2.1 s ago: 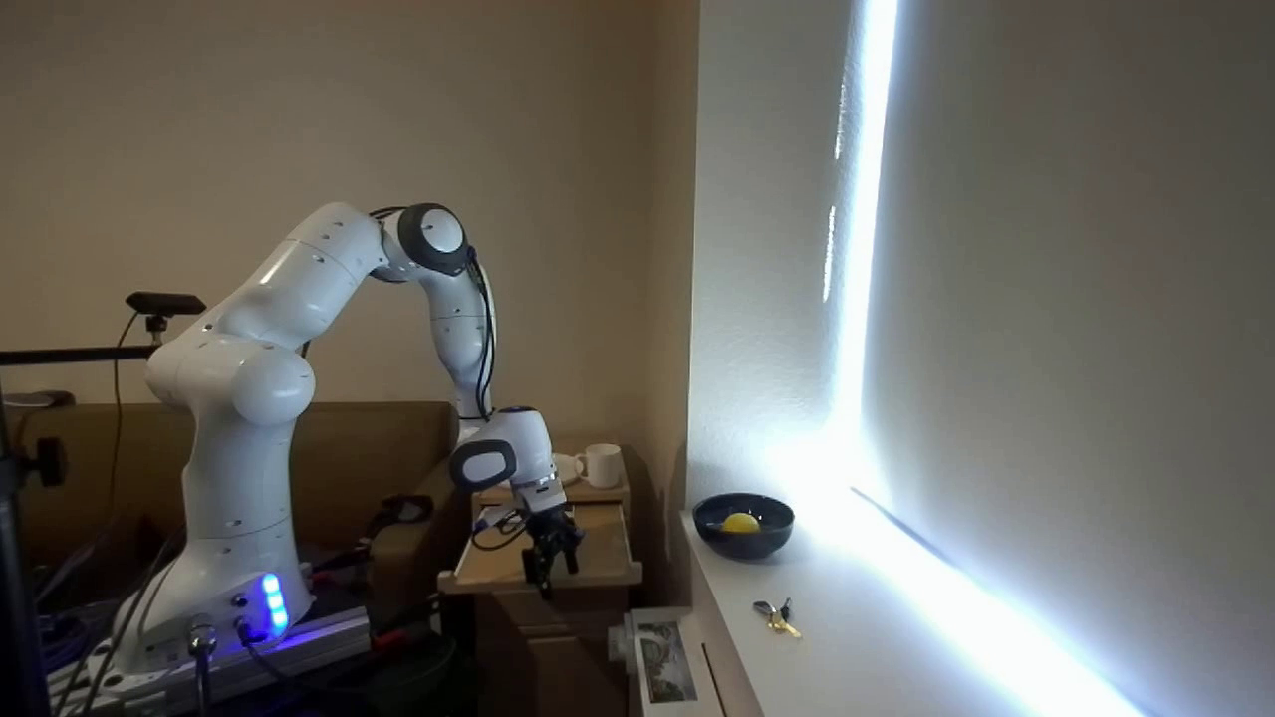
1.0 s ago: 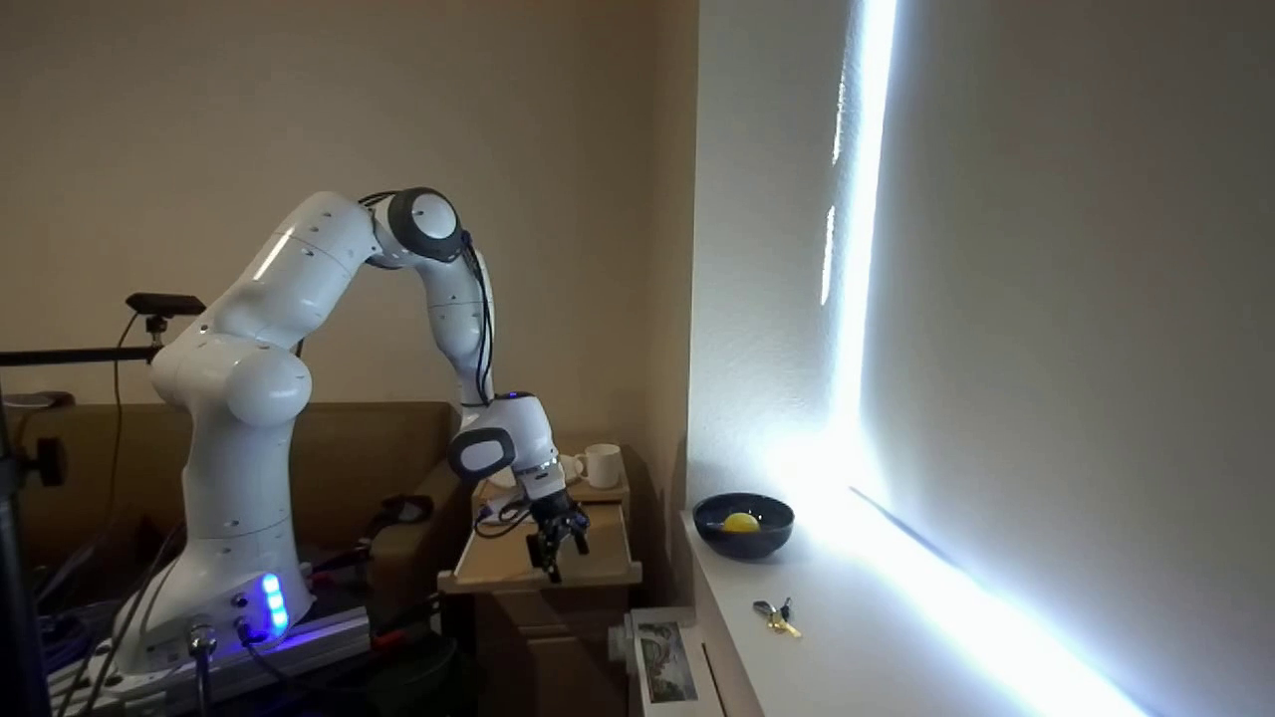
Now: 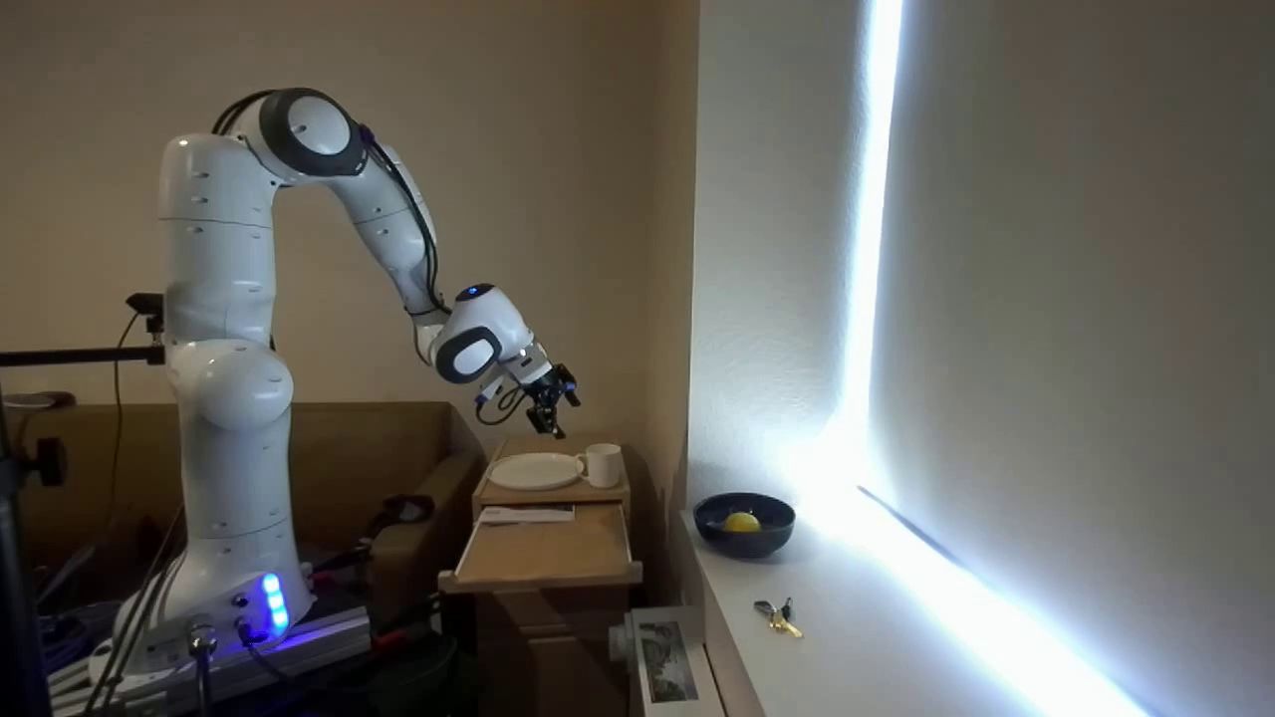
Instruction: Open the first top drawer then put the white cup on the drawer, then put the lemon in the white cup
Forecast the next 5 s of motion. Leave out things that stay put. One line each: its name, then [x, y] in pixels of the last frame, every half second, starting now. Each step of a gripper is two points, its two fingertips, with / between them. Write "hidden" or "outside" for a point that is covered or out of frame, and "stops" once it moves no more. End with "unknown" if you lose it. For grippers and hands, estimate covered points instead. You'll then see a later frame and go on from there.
gripper: [563, 436]/[576, 406] [560, 443]/[573, 414] [515, 422]/[522, 394] [525, 431]/[533, 403] [584, 423]/[590, 399] [585, 421]/[590, 397] [590, 412]/[587, 398] [591, 406]/[588, 396] [584, 441]/[584, 425] [591, 451]/[591, 436] [591, 454]/[593, 438]

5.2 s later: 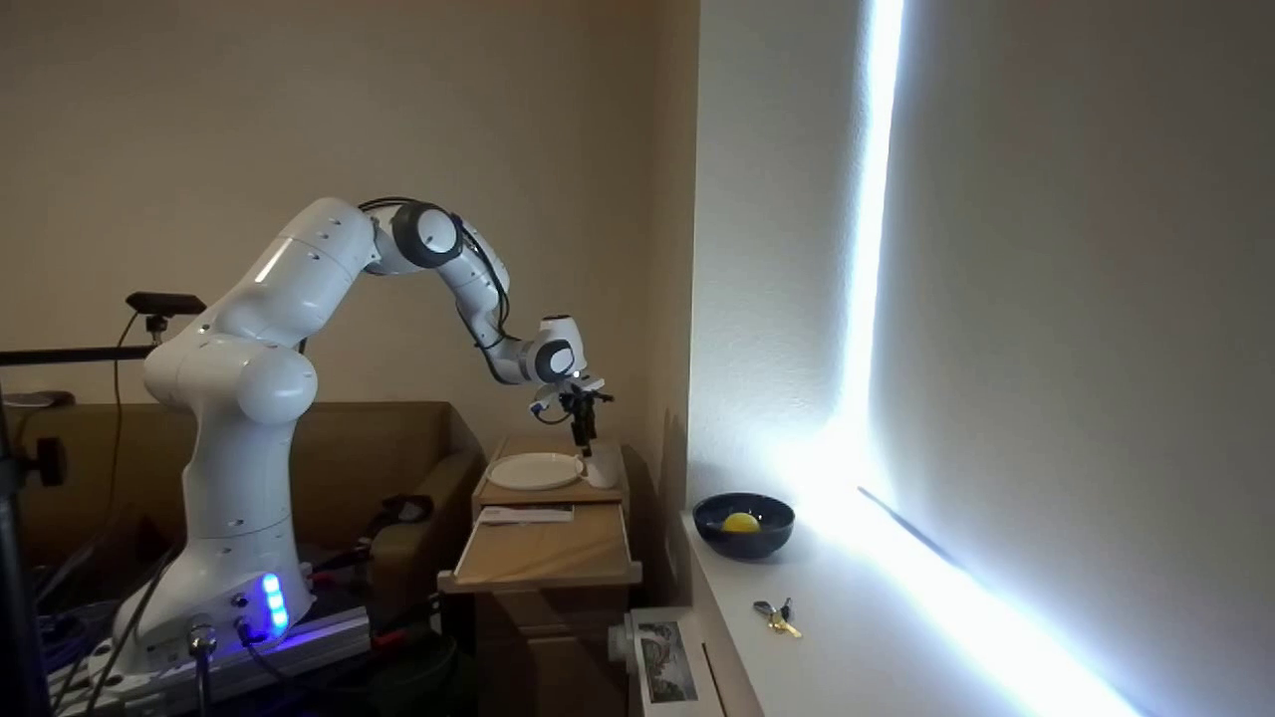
white mug: [600, 466] [600, 466] [600, 466] [600, 466] [600, 466] [600, 462] [600, 458] [570, 467] [534, 502] [517, 515] [516, 524]
gripper: [589, 456]/[593, 439] [589, 463]/[594, 447] [593, 470]/[600, 452] [593, 477]/[603, 460] [601, 478]/[606, 469] [599, 477]/[599, 476] [603, 468]/[604, 467] [578, 475]/[578, 474] [544, 510]/[543, 509] [525, 528]/[525, 526] [523, 544]/[523, 543]

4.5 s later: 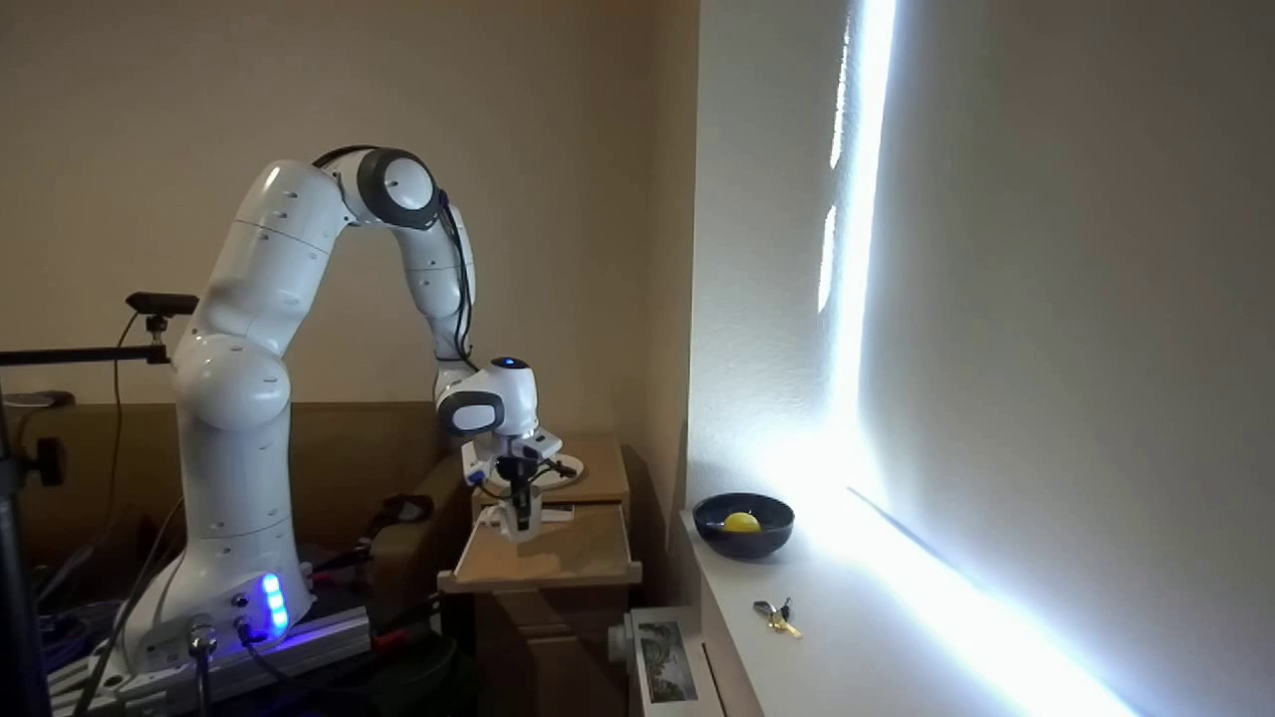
gripper: [524, 528]/[524, 527] [523, 544]/[523, 543] [533, 540]/[530, 531] [552, 526]/[545, 512] [562, 493]/[554, 481] [614, 460]/[619, 444] [642, 457]/[652, 441] [649, 500]/[674, 487] [663, 486]/[698, 479] [684, 468]/[727, 465] [704, 492]/[750, 492]

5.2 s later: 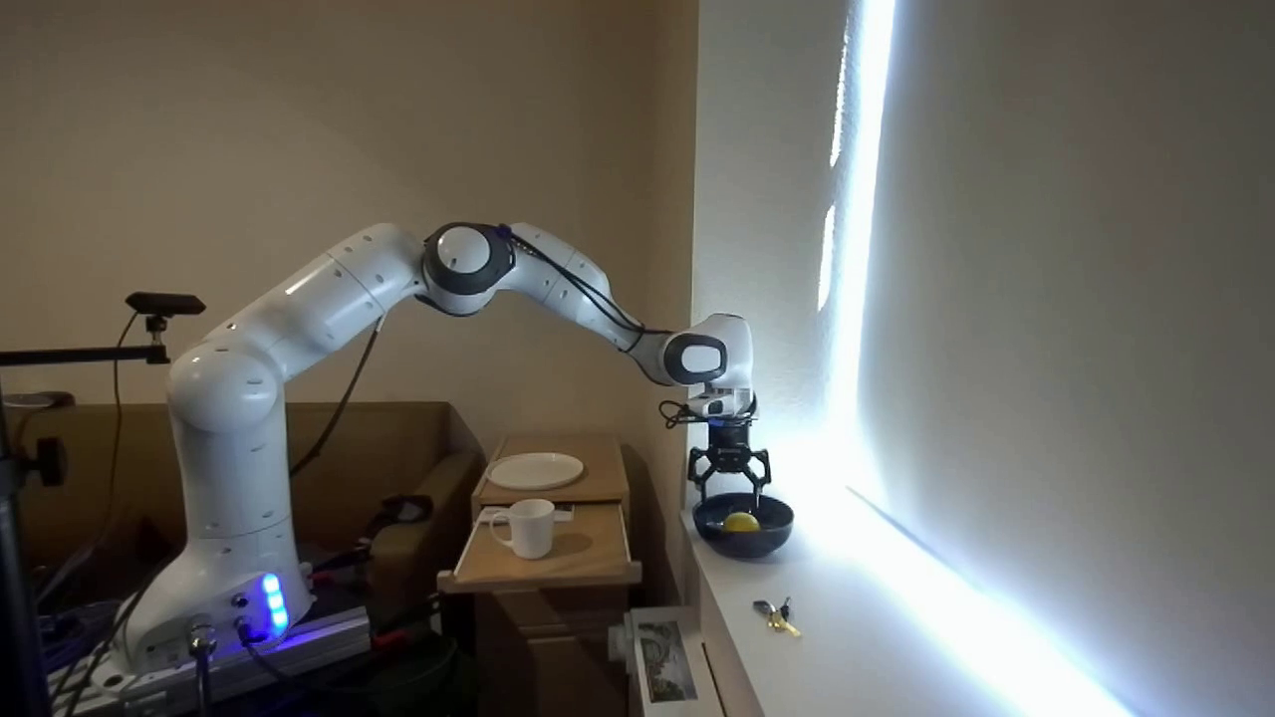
yellow lemon: [741, 528] [741, 528] [745, 528] [740, 527] [736, 526] [752, 504] [761, 426] [709, 398] [628, 422] [575, 434] [563, 429]
gripper: [708, 505]/[755, 506] [706, 513]/[753, 515] [716, 522]/[763, 522] [718, 538]/[760, 539] [723, 541]/[756, 541] [738, 517]/[773, 515] [747, 443]/[781, 435] [694, 411]/[725, 403] [605, 439]/[629, 431] [563, 450]/[584, 441] [543, 435]/[559, 425]

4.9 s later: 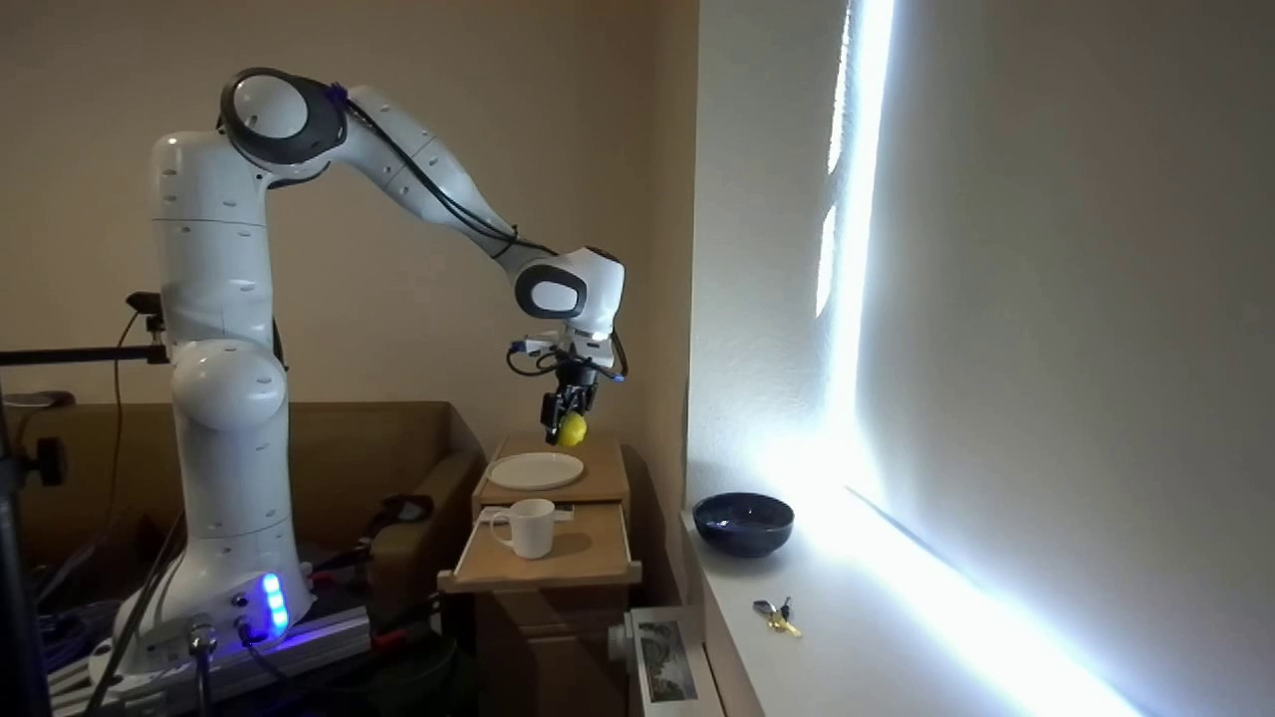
yellow lemon: [570, 428] [545, 432] [521, 436] [499, 441] [507, 459] [517, 473] [526, 482] [530, 487] stops
gripper: [553, 444]/[571, 433] [518, 428]/[530, 418] [494, 447]/[503, 440] [491, 452]/[500, 446] [499, 468]/[510, 461] [511, 491]/[525, 484] [514, 495]/[529, 488] [518, 503]/[535, 495] stops

